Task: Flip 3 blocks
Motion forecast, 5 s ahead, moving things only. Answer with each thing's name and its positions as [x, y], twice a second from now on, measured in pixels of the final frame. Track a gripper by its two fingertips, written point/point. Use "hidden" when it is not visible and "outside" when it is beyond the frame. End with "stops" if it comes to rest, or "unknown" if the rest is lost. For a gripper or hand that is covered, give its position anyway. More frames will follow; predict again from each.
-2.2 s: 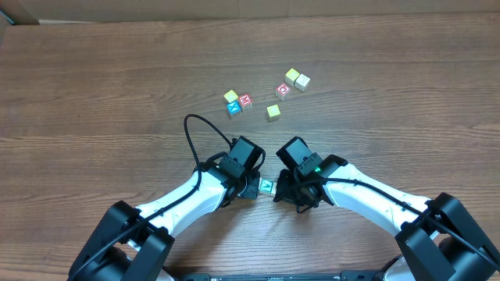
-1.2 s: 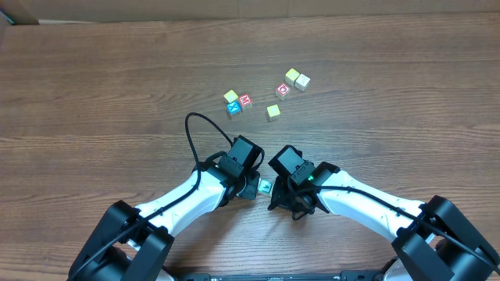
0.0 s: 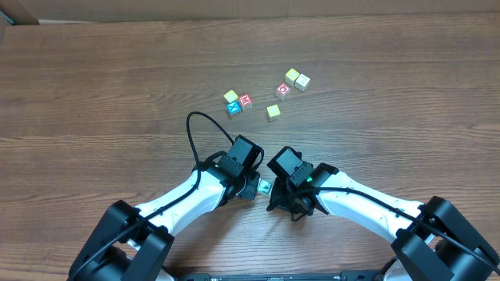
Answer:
robot's left gripper: [246, 183]/[246, 183] [246, 182]/[246, 182] [248, 179]/[248, 179] [249, 179]/[249, 179] [250, 179]/[250, 179] [250, 178]/[250, 178] [250, 178]/[250, 178] [250, 177]/[250, 177] [251, 177]/[251, 178] stops
robot's right gripper: [280, 202]/[280, 202] [280, 202]/[280, 202] [279, 203]/[279, 203] [278, 206]/[278, 206] [277, 208]/[277, 208] [276, 209]/[276, 209] [274, 210]/[274, 210] stops

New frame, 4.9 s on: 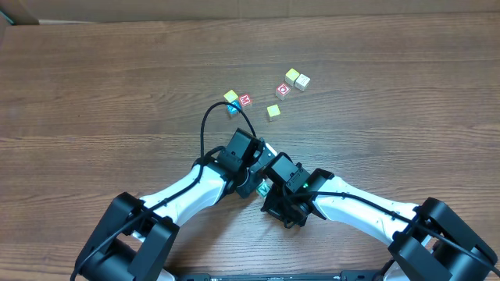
robot's left gripper: [252, 175]/[253, 177] [254, 174]/[254, 174] [254, 174]/[255, 174] [255, 173]/[255, 173] [255, 173]/[255, 173] [255, 173]/[255, 173] [256, 172]/[256, 172] [260, 172]/[260, 172] [261, 172]/[261, 172] [247, 167]/[247, 167] [247, 167]/[247, 167]
robot's right gripper: [273, 211]/[273, 211] [272, 211]/[272, 211] [272, 211]/[272, 211] [268, 213]/[268, 213] [267, 214]/[267, 214] [266, 213]/[266, 213] [266, 213]/[266, 213] [262, 214]/[262, 214] [261, 214]/[261, 214] [263, 205]/[263, 205] [264, 204]/[264, 204]

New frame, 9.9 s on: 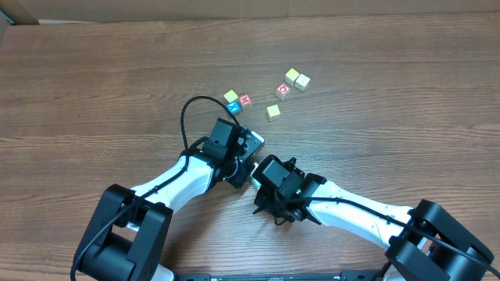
robot's left gripper: [245, 168]/[245, 168] [245, 167]/[245, 167] [243, 166]/[244, 166] [243, 162]/[243, 162] [249, 164]/[249, 164] [249, 164]/[249, 165] [237, 154]/[237, 155] [250, 154]/[250, 154] [252, 151]/[252, 151] [253, 154]/[254, 154] [255, 153]/[256, 153]

